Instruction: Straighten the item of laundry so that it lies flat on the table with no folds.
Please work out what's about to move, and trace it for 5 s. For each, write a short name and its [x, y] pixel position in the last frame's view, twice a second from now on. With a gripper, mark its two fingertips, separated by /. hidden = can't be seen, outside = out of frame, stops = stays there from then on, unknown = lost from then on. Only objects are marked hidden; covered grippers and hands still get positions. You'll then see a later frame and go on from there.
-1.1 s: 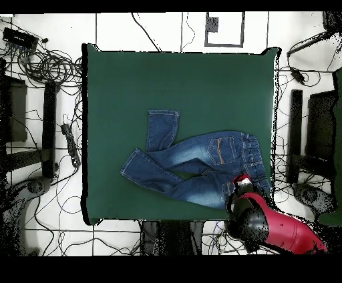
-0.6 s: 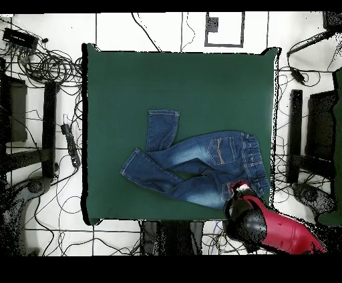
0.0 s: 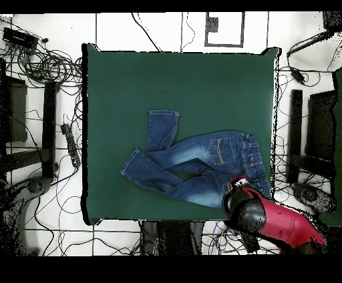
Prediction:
blue denim jeans: [201, 166] [201, 166] [201, 166] [201, 166] [201, 166] [201, 166] [202, 165] [205, 162] [208, 158] [212, 150] [215, 142]
gripper: [241, 180]/[246, 190] [247, 164]/[252, 174] [244, 146]/[249, 156] [235, 130]/[239, 139] [233, 131]/[238, 140] [234, 131]/[239, 140] [239, 128]/[243, 136] [240, 126]/[245, 135] [248, 117]/[253, 126] [254, 103]/[258, 111] [255, 91]/[259, 98]

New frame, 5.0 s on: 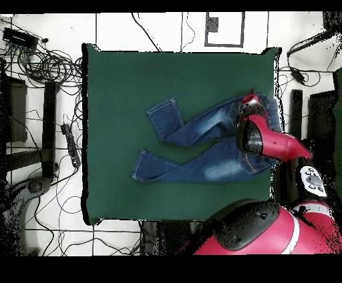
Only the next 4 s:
gripper: [255, 91]/[259, 98] [245, 96]/[249, 104] [225, 104]/[229, 114] [229, 107]/[233, 117] [232, 112]/[237, 121] [243, 105]/[249, 113] [254, 106]/[261, 114] [262, 109]/[268, 118] [266, 110]/[270, 120]

